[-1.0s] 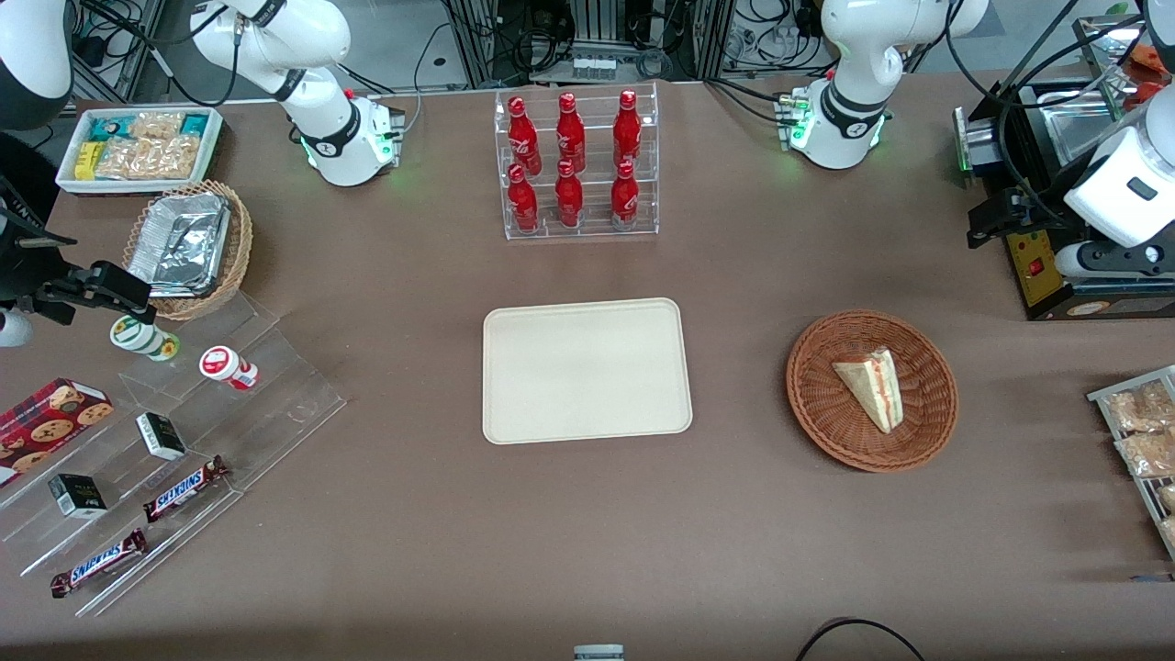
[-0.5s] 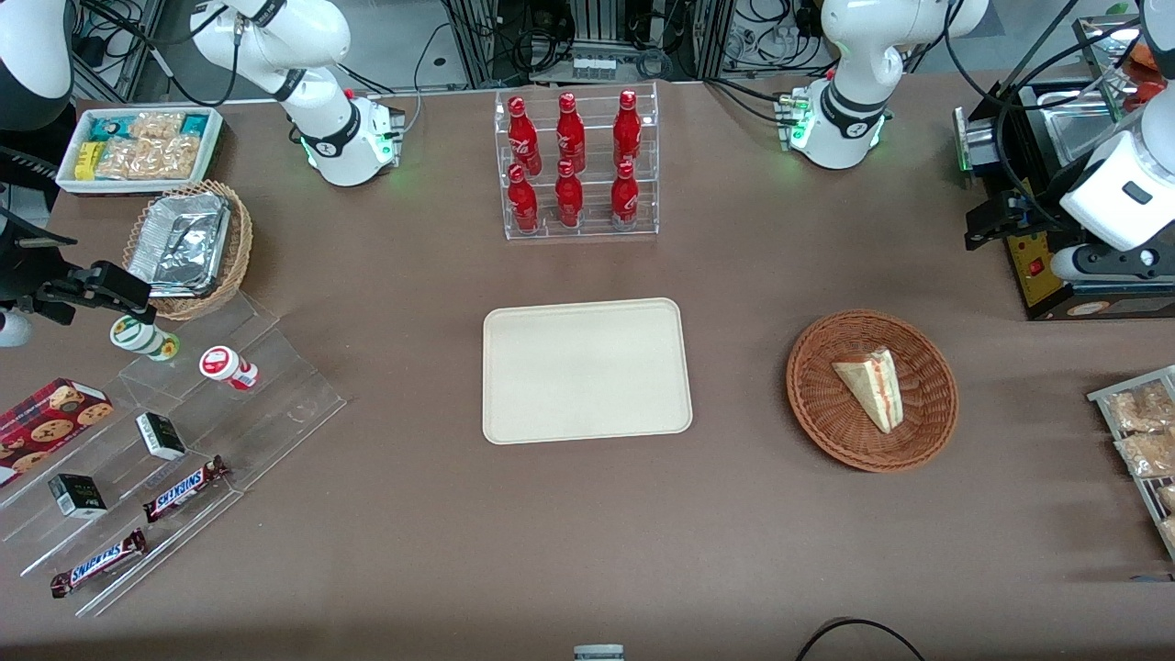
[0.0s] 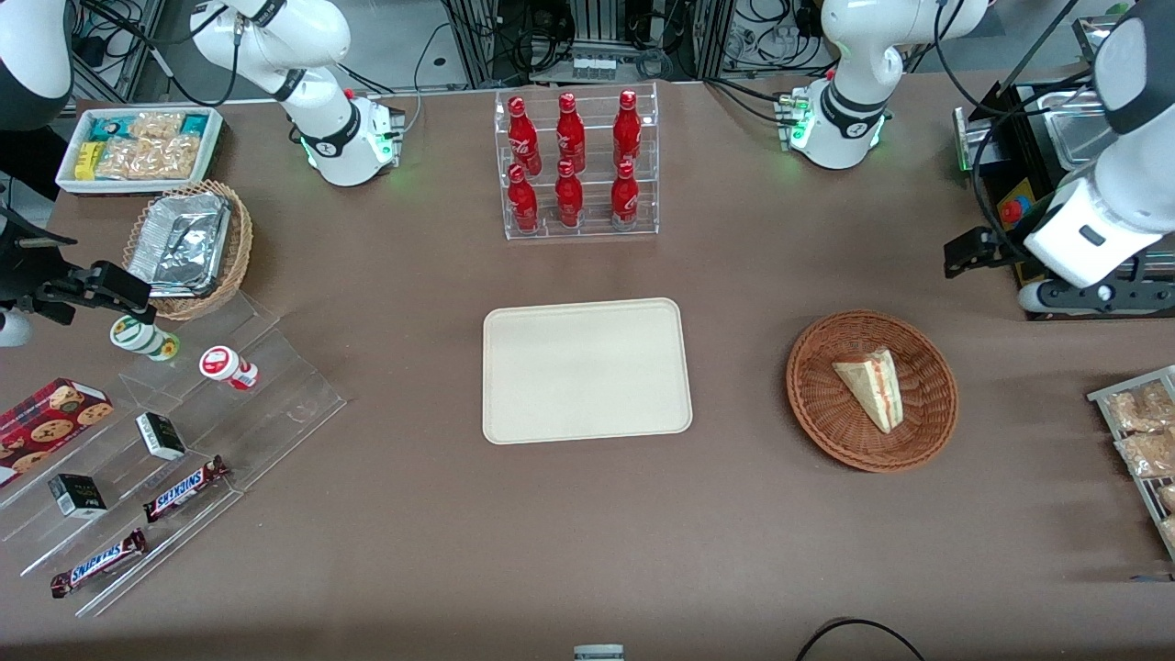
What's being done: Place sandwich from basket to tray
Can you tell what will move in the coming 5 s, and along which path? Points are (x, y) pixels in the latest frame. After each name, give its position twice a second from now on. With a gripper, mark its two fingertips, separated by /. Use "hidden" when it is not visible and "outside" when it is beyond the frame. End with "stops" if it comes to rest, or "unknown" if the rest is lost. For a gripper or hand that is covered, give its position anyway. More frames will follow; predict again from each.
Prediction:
triangular sandwich: (872, 387) (872, 387) (872, 387) (872, 387) (872, 387) (872, 387) (872, 387) (872, 387) (848, 379) (742, 379) (635, 372)
gripper: (949, 273)/(1019, 273) (919, 309)/(983, 310) (897, 336)/(955, 332) (896, 357)/(944, 336) (874, 377)/(914, 348) (859, 379)/(900, 353) (855, 379)/(895, 353) (862, 374)/(879, 363) (855, 353)/(864, 351) (738, 347)/(747, 347) (631, 339)/(639, 339)

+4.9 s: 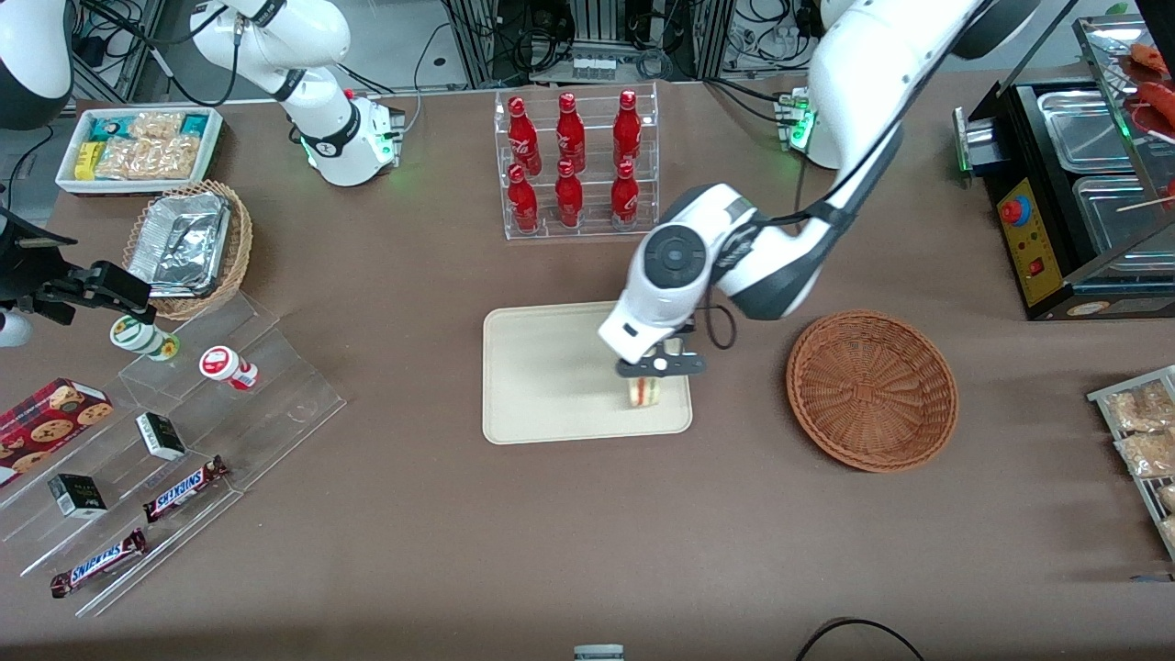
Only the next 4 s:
triangular sandwich: (643, 373) (593, 371) stops
gripper: (642, 340)/(650, 339) (588, 343)/(596, 342) (581, 346)/(588, 344) (578, 348)/(594, 345) (564, 353)/(614, 342) (620, 346)/(679, 341) (729, 351)/(792, 350) (830, 326)/(896, 329) (913, 264)/(984, 270)

